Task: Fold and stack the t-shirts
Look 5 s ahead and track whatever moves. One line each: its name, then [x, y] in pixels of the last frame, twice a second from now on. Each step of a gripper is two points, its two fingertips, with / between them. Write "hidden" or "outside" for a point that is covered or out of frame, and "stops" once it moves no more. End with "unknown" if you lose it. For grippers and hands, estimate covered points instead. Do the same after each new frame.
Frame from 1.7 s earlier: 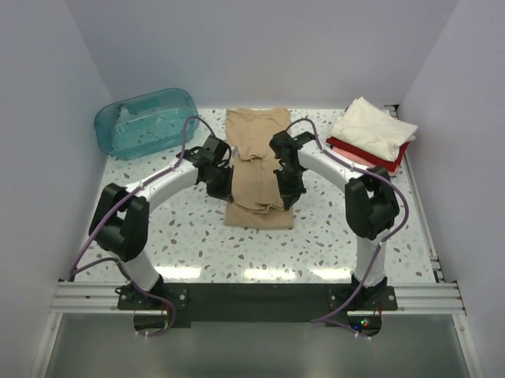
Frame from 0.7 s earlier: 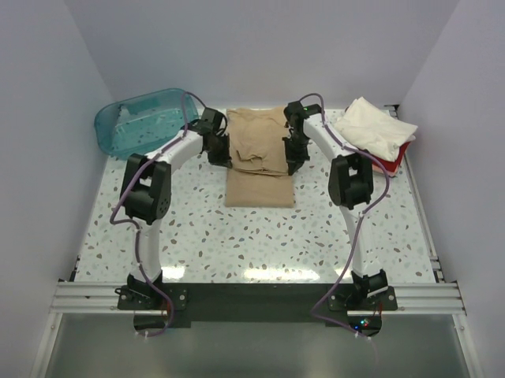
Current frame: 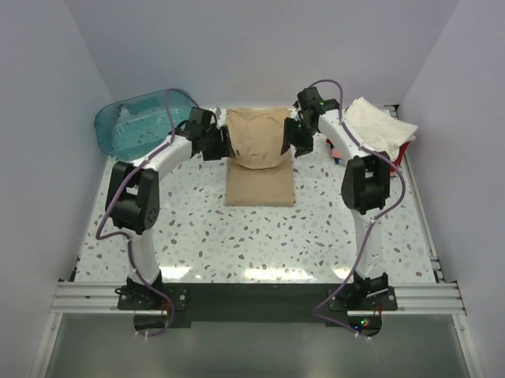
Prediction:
robot's left gripper: [222, 158]/[235, 155] [220, 187]/[233, 184] [222, 191]/[231, 189] [221, 191]/[230, 190] [218, 192]/[228, 192] [220, 193]/[230, 192] [219, 197]/[229, 196] [219, 199]/[229, 197] [219, 198]/[229, 197] [222, 201]/[230, 199] [227, 200]/[231, 199]
robot's right gripper: [282, 153]/[294, 155] [269, 170]/[279, 171] [261, 176]/[270, 177] [256, 150]/[267, 152] [266, 151]/[277, 153] [281, 188]/[293, 190] [285, 198]/[293, 200] [288, 205]/[294, 206] [288, 205]/[293, 206] stops

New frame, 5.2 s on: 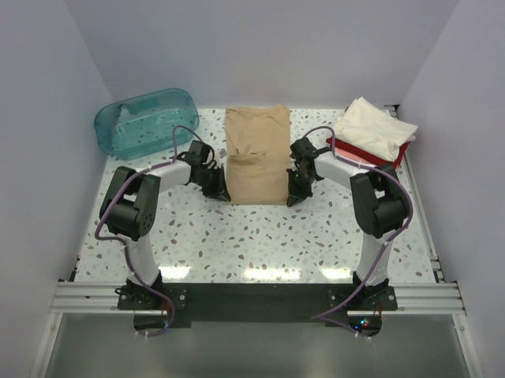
tan t-shirt: [258, 156] [256, 161] [256, 175] [260, 186] [262, 187] [261, 183] [259, 177] [258, 174] stops
robot's left gripper: [230, 200]/[230, 200] [228, 203]/[228, 203] [220, 218]/[220, 218] [218, 208]/[218, 208] [227, 188]/[227, 188] [232, 167]/[232, 167] [229, 156]/[229, 156] [221, 134]/[233, 128] [218, 168]/[231, 162] [220, 170]/[233, 165] [226, 174]/[228, 174]
robot's right gripper: [289, 205]/[289, 205] [289, 208]/[289, 208] [292, 222]/[292, 222] [298, 214]/[298, 214] [302, 192]/[302, 192] [301, 170]/[301, 170] [294, 156]/[294, 156] [279, 139]/[301, 143] [282, 164]/[303, 169] [280, 175]/[300, 180] [279, 174]/[298, 181]

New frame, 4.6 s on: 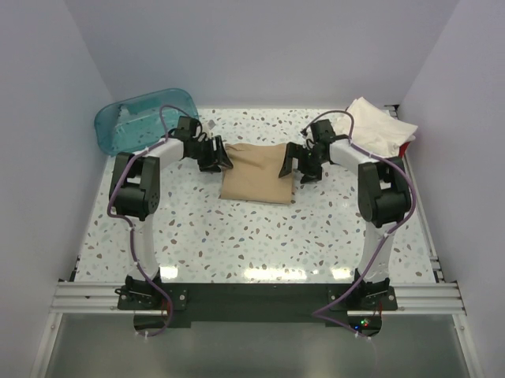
tan t-shirt: [257, 173] [257, 173] [257, 173] [259, 174] [267, 175] [278, 179] [288, 170] [299, 154] [317, 134] [341, 108] [360, 107]
robot's left gripper: [222, 170]/[233, 166] [227, 175]/[227, 175] [227, 176]/[227, 176] [228, 178]/[231, 176] [226, 177]/[233, 174] [224, 175]/[232, 171] [224, 176]/[231, 173] [221, 180]/[229, 176] [221, 184]/[228, 180] stops
robot's right gripper: [280, 176]/[300, 182] [278, 172]/[296, 180] [265, 169]/[280, 175] [270, 173]/[271, 174] [288, 173]/[289, 173] [303, 179]/[304, 179] [299, 154]/[300, 154] [314, 129]/[315, 129] [326, 113]/[327, 113] [352, 86]/[353, 86] [371, 88]/[372, 88]

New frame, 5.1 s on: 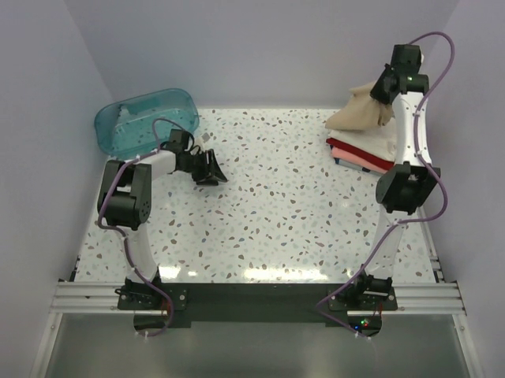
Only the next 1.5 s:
tan t-shirt: [364, 110] [367, 123] [369, 126] [371, 125]
robot's left gripper: [219, 184]/[227, 180] [217, 178]/[225, 175] [210, 168]/[220, 165] [194, 169]/[205, 166]
robot's right gripper: [376, 93]/[377, 94] [382, 100]/[403, 111] [389, 119]/[417, 133] [306, 173]/[332, 175]

